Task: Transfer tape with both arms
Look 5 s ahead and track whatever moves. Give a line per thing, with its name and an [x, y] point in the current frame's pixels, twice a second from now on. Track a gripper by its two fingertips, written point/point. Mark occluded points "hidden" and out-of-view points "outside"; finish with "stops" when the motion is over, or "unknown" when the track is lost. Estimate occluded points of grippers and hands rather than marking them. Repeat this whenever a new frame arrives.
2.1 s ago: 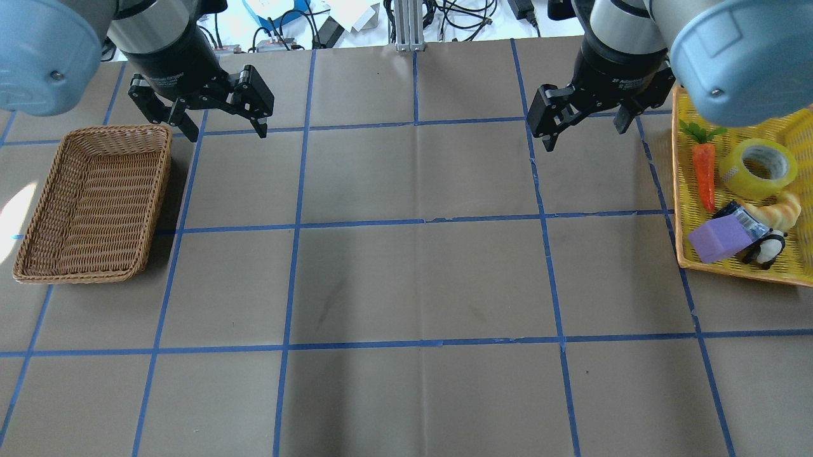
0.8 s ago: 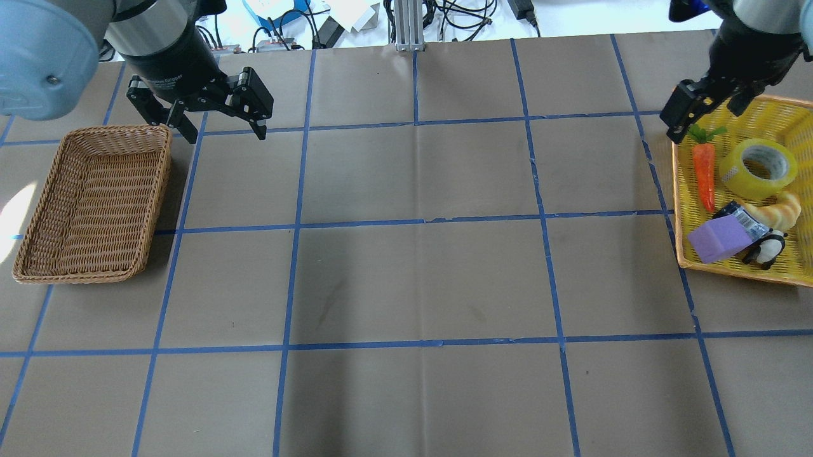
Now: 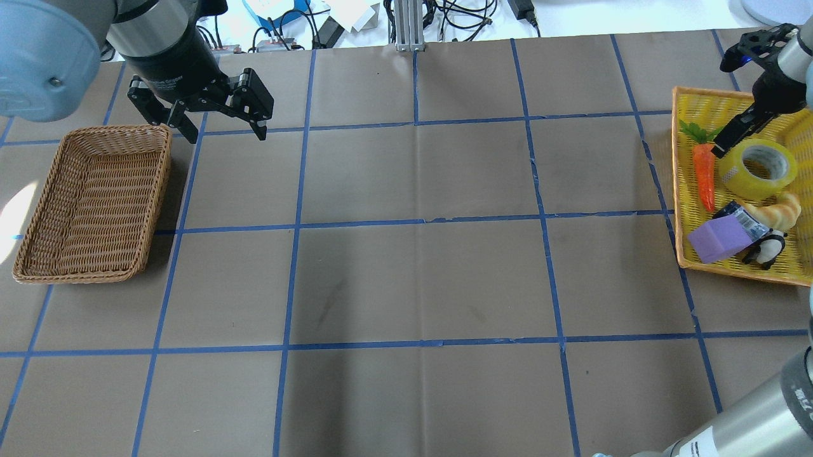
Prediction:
yellow tape roll: [758, 168] [758, 168] [758, 168] [764, 168] [762, 165] [732, 152] [604, 191] [467, 234] [406, 259] [390, 270] [390, 270]
robot's left gripper: [199, 138]/[262, 135] [200, 139]/[263, 136] [199, 138]/[262, 135] [199, 137]/[262, 134] [199, 136]/[262, 133] [198, 136]/[261, 132] [198, 136]/[260, 133] [197, 136]/[260, 132] [198, 137]/[261, 134] [221, 155]/[281, 149] [315, 206]/[369, 202]
robot's right gripper: [719, 152]/[754, 129] [730, 164]/[761, 142] [741, 176]/[766, 160] [743, 185]/[753, 178] [754, 177]/[762, 172] [712, 158]/[722, 154] [565, 170]/[577, 166] [423, 225]/[435, 224] [363, 251]/[384, 250] [398, 202]/[452, 197] [490, 163]/[552, 158]

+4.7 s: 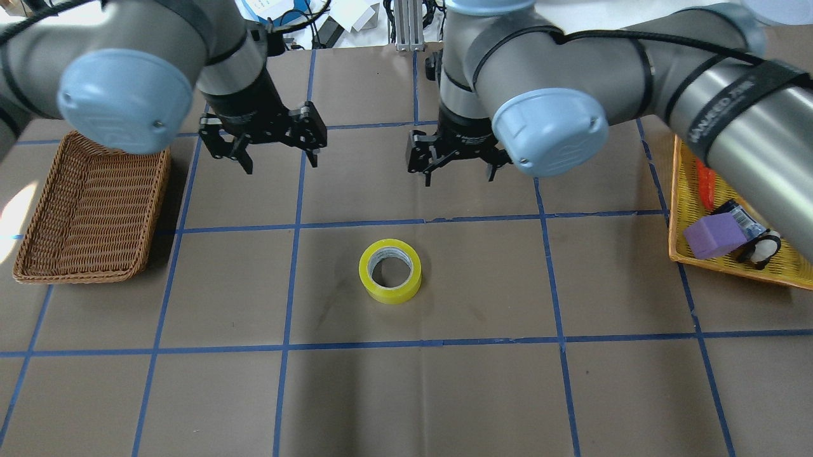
yellow tape roll: [390, 270] [390, 270] [390, 270] [395, 269] [391, 258] [351, 218] [231, 167] [126, 161] [115, 172] [104, 184] [98, 190]
robot's left gripper: [251, 168]/[310, 162] [329, 225]/[381, 222] [345, 252]/[392, 251] [352, 264]/[392, 265] [368, 264]/[379, 264] [324, 222]/[335, 221] [196, 158]/[207, 157] [77, 161]/[88, 162] [57, 185]/[74, 187] [72, 157]/[119, 163] [171, 153]/[229, 155]
robot's right gripper: [427, 184]/[484, 179] [517, 159]/[581, 153] [555, 157]/[621, 148] [562, 156]/[629, 145] [552, 156]/[618, 146] [551, 156]/[616, 147] [553, 156]/[619, 147] [553, 157]/[619, 147] [552, 157]/[618, 147] [552, 156]/[617, 146] [569, 155]/[635, 143]

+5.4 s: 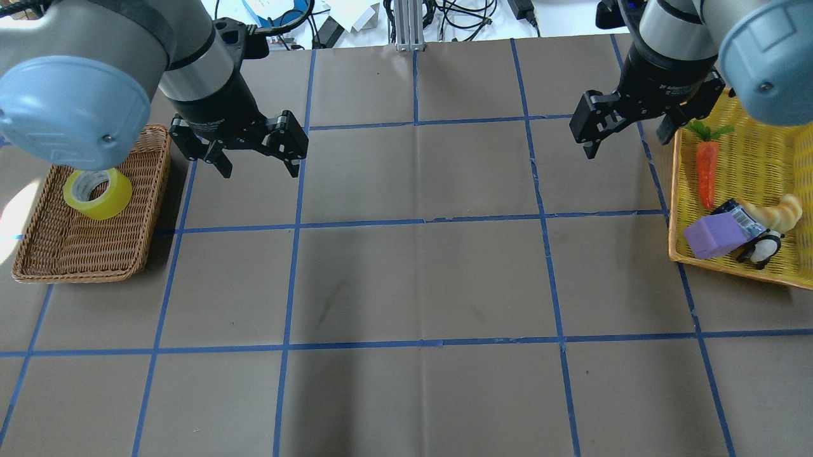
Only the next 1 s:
robot's right gripper: [589, 153]/[657, 140] [573, 150]/[639, 142] [565, 151]/[631, 144]

